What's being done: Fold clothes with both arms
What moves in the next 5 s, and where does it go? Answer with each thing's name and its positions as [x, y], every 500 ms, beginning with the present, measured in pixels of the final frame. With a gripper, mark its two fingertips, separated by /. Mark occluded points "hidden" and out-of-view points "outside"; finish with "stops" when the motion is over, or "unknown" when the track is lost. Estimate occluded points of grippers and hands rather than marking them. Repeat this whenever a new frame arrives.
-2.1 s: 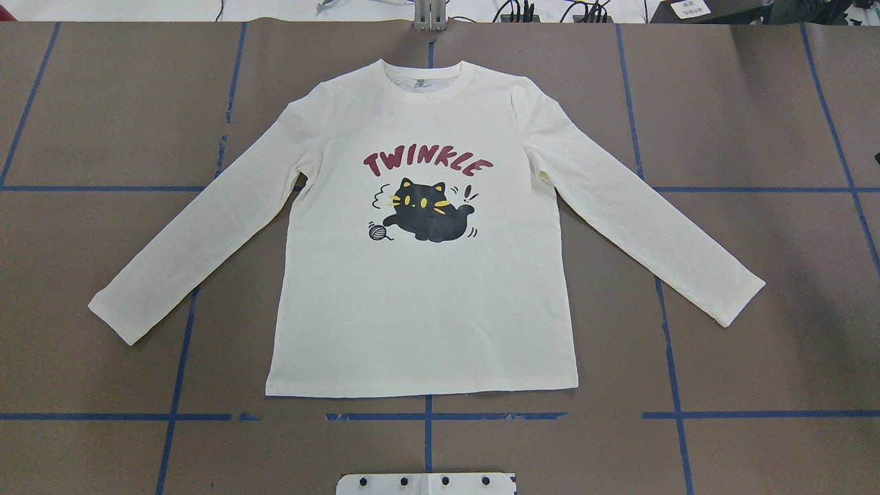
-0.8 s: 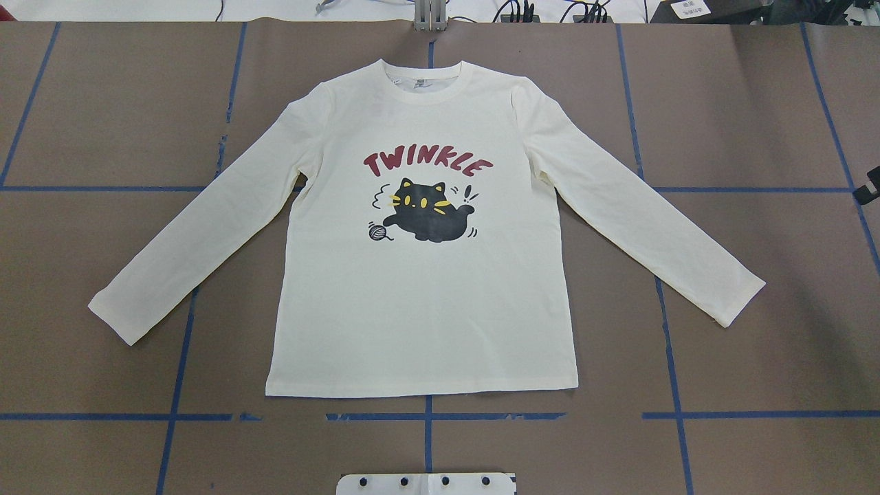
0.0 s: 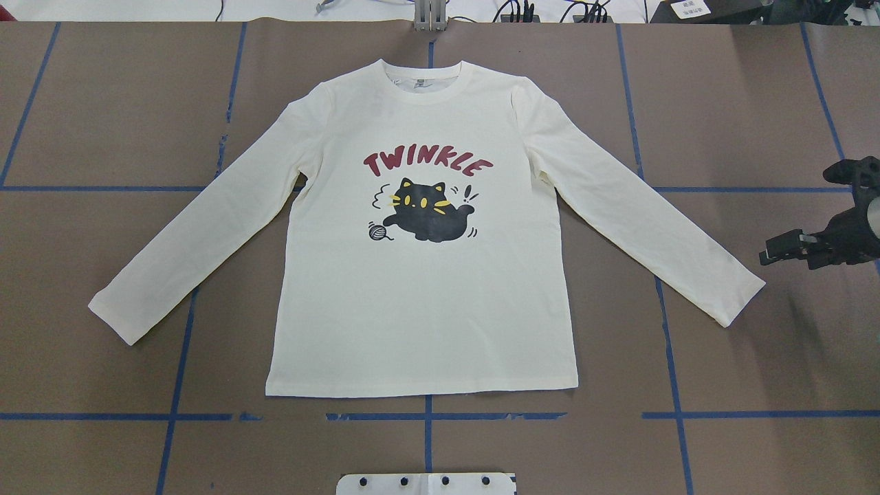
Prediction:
white long-sleeve shirt: [425, 230] [425, 230] [425, 230] [425, 230] [425, 230] [424, 230] [414, 229] [403, 229] [392, 231] stops
robot's left gripper: outside outside outside outside outside outside outside outside outside outside outside/[2, 143]
robot's right gripper: [762, 259]/[808, 262] [741, 268]/[782, 278] [737, 277]/[777, 287] [749, 284]/[761, 287] [744, 280]/[745, 280] [727, 273]/[727, 273] [632, 214]/[633, 214] [506, 172]/[507, 172] [359, 163]/[360, 163] [296, 174]/[298, 174] [274, 167]/[303, 174]

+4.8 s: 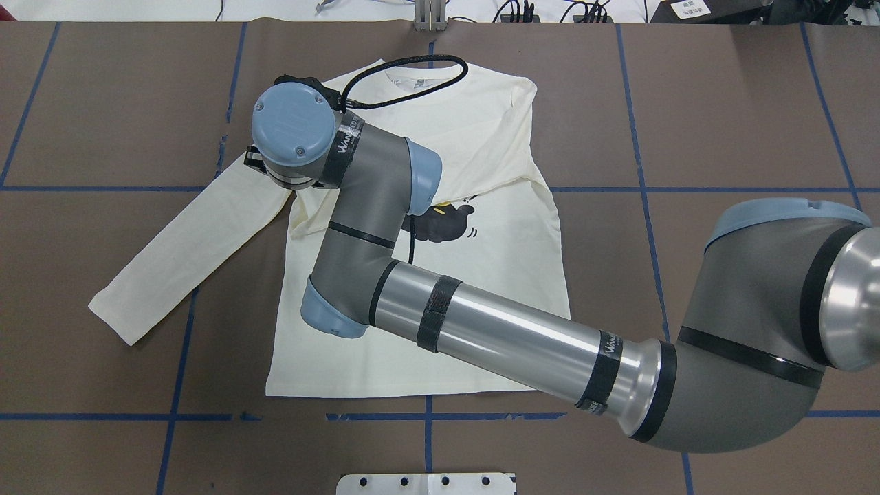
white long-sleeve shirt: [389, 232] [389, 232] [389, 232] [389, 232] [389, 232] [389, 232] [396, 232] [404, 231] [412, 231] [416, 232] [421, 232]
robot's left gripper: outside [14, 198]/[58, 198] [54, 294]/[97, 288] [75, 317]/[116, 313] [87, 308]/[126, 305] [96, 306]/[119, 305] [112, 309]/[114, 309] [144, 284]/[145, 284] [289, 169]/[290, 169] [451, 145]/[452, 144] [514, 196]/[515, 195]
robot's right gripper: [289, 177]/[298, 179] [288, 134]/[340, 151] [450, 109]/[499, 131] [528, 95]/[576, 113] [533, 96]/[581, 112] [532, 97]/[581, 113] [531, 97]/[579, 114] [542, 106]/[590, 122] [573, 127]/[621, 142] [580, 131]/[628, 146] [585, 132]/[633, 147]

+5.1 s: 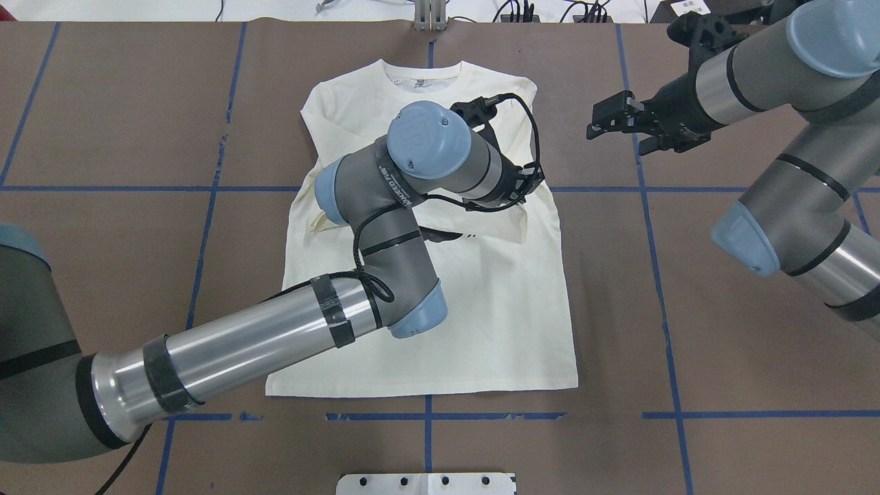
robot's left gripper: [521, 197]/[522, 196] [537, 197]/[540, 196] [508, 201]/[544, 187] [413, 192]/[449, 175] [354, 198]/[390, 183] [336, 208]/[371, 193] [334, 210]/[370, 194] stops
robot's right gripper: [591, 135]/[639, 149] [629, 153]/[677, 162] [632, 158]/[680, 166] [592, 213]/[641, 225] [554, 297]/[602, 317] [556, 345]/[599, 367] [561, 361]/[603, 382] [562, 374]/[605, 396] [555, 381]/[591, 400] [560, 382]/[586, 396] [566, 384]/[580, 391]

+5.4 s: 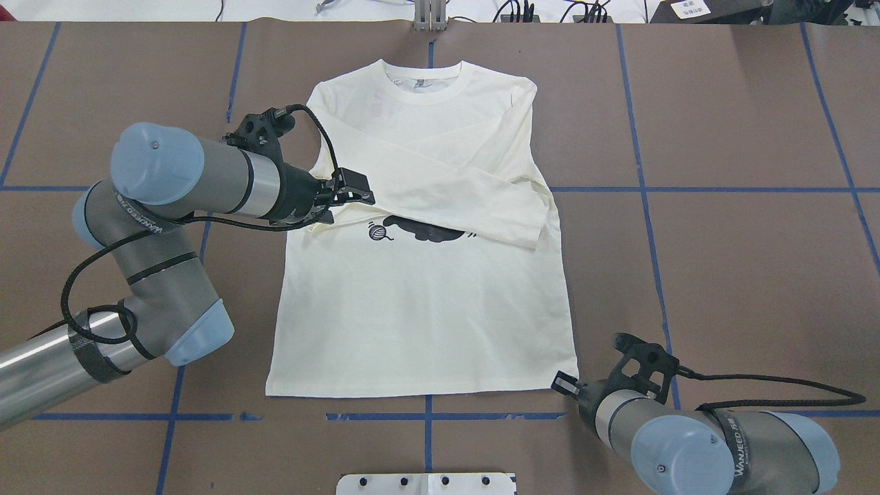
white long-sleeve shirt: [422, 232] [422, 232] [422, 232] [422, 232] [422, 232] [422, 232] [422, 234] [423, 243] [428, 264] [431, 269] [428, 236]
robot's left gripper: [335, 216]/[373, 198] [321, 219]/[359, 201] [291, 310]/[333, 290] [269, 393]/[312, 370] [262, 405]/[302, 384] [270, 400]/[291, 389] [276, 396]/[277, 395] [278, 403]/[279, 403] [290, 435]/[291, 435] [291, 415]/[291, 414] [291, 305]/[292, 305]
robot's right gripper: [573, 384]/[574, 384] [565, 378]/[566, 378] [564, 372]/[564, 372] [564, 369]/[565, 369] [564, 369]/[564, 369] [564, 368]/[565, 369] [564, 367]/[564, 368] [571, 370]/[571, 370] [596, 410]/[596, 410] [598, 377]/[599, 377] [568, 277]/[568, 277]

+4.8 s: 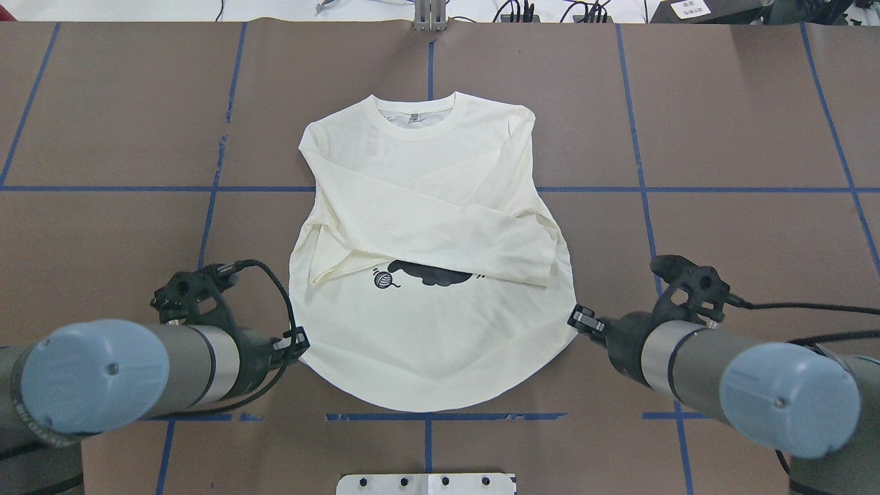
white long-sleeve shirt: [429, 252] [427, 216] [426, 198] [426, 190] stops
robot's left gripper: [292, 354]/[293, 353] [294, 246]/[294, 246] [292, 181]/[293, 181] [292, 157]/[293, 156] [301, 154]/[302, 153] [301, 152]/[305, 151] [294, 154]/[301, 152] [275, 158]/[293, 153] [269, 157]/[290, 152] stops
robot's right gripper: [577, 321]/[578, 321] [561, 217]/[562, 217] [554, 156]/[554, 156] [546, 139]/[546, 139] [548, 137]/[548, 137] [546, 132]/[546, 132] [542, 120]/[542, 120] [534, 113]/[543, 117] [533, 146]/[560, 160] [541, 207]/[571, 228] [544, 228]/[571, 248]

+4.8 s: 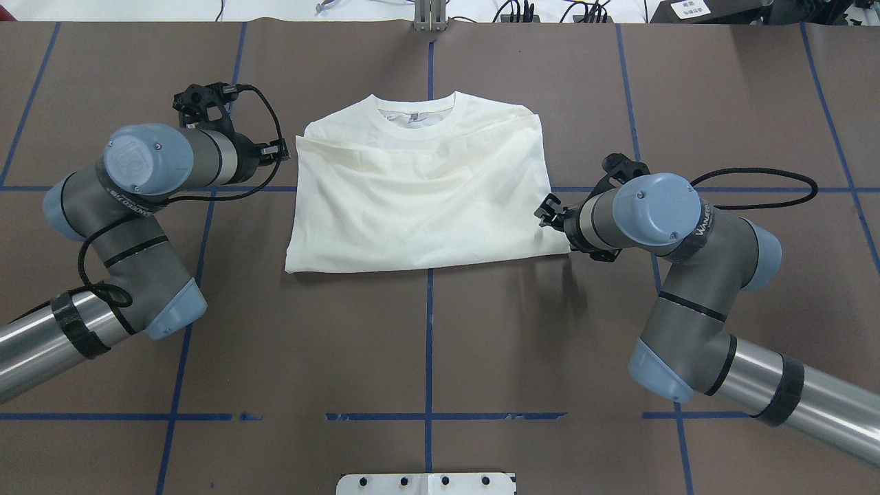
white long-sleeve shirt: [425, 186] [425, 186] [433, 193] [461, 222] [485, 277] [510, 332] [518, 352] [516, 350] [511, 346] [506, 343] [500, 336]
robot's left gripper: [264, 159]/[285, 153] [264, 158]/[286, 152] [264, 157]/[286, 152] [269, 155]/[291, 149] [278, 167]/[303, 160] [301, 215]/[327, 200] [345, 320]/[375, 302] [354, 340]/[381, 324] [359, 322]/[371, 315] [356, 298]/[357, 298] [351, 287]/[353, 286]
robot's right gripper: [544, 222]/[573, 244] [544, 229]/[570, 248] [557, 237]/[558, 238] [584, 299]/[585, 300] [582, 451]/[583, 452] [568, 463]/[603, 479] [583, 300]/[632, 329] [586, 261]/[633, 290] stops

